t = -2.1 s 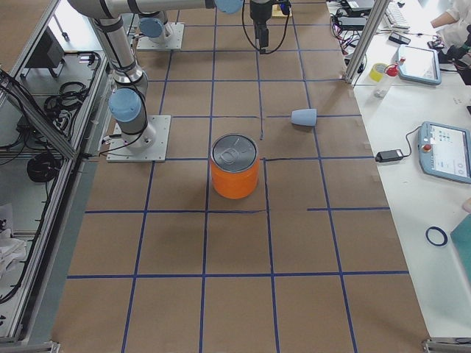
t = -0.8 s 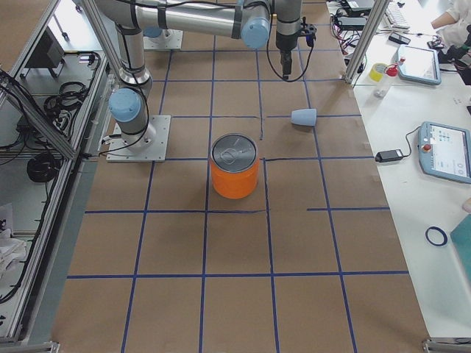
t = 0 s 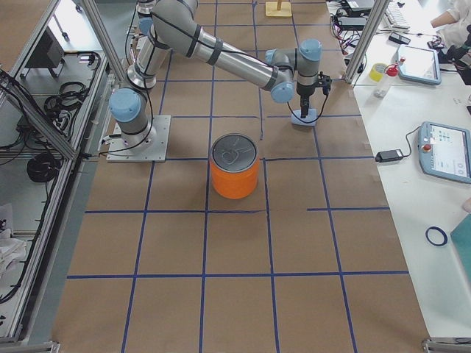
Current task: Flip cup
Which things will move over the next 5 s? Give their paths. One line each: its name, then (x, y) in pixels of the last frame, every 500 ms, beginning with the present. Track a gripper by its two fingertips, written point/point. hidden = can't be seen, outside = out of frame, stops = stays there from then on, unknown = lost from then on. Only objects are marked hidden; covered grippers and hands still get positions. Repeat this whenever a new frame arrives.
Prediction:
light blue cup: (304, 118) (304, 118) (304, 118) (304, 118) (304, 117) (305, 113) (299, 93) (285, 80) (271, 69) (265, 65) (264, 66)
robot's right gripper: (303, 104)/(303, 119) (304, 108)/(304, 123) (305, 111)/(306, 125) (307, 112)/(307, 126) (308, 113)/(309, 127) (309, 112)/(310, 124) (298, 85)/(307, 95) (276, 64)/(289, 70) (261, 63)/(276, 64) (258, 64)/(272, 64) (257, 66)/(271, 65)

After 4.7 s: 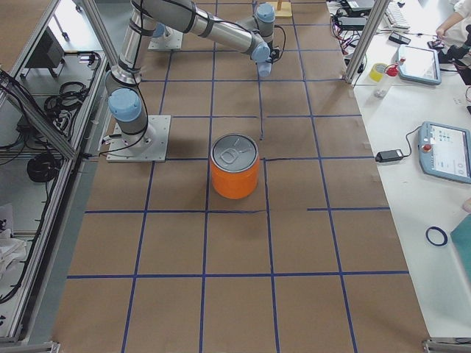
light blue cup: (264, 65) (264, 67) (263, 68) (263, 68) (263, 68) (263, 68) (263, 68) (264, 67) (267, 62) (277, 44) (286, 27)
robot's left gripper: outside outside outside outside/(261, 3) (267, 23)/(271, 25) (267, 47)/(271, 48) (264, 57)/(269, 59) (264, 63)/(266, 64) (271, 60)/(272, 60) (281, 47)/(282, 48) (291, 26)/(291, 26)
robot's right gripper: (257, 65)/(271, 64) (256, 65)/(272, 65) (256, 52)/(273, 52) (250, 38)/(269, 43) (250, 40)/(267, 50) (251, 42)/(263, 53) (255, 38)/(258, 53) stops

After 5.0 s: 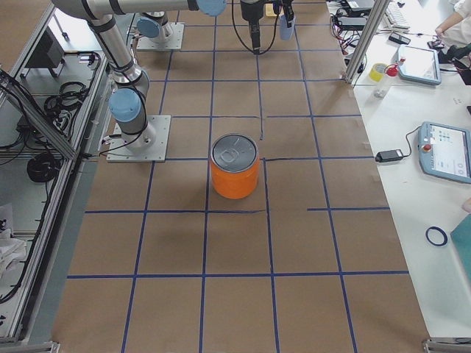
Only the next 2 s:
robot's left gripper: (291, 27)/(291, 27) (290, 23)/(291, 23) (287, 28)/(288, 28) (285, 20)/(287, 26) outside

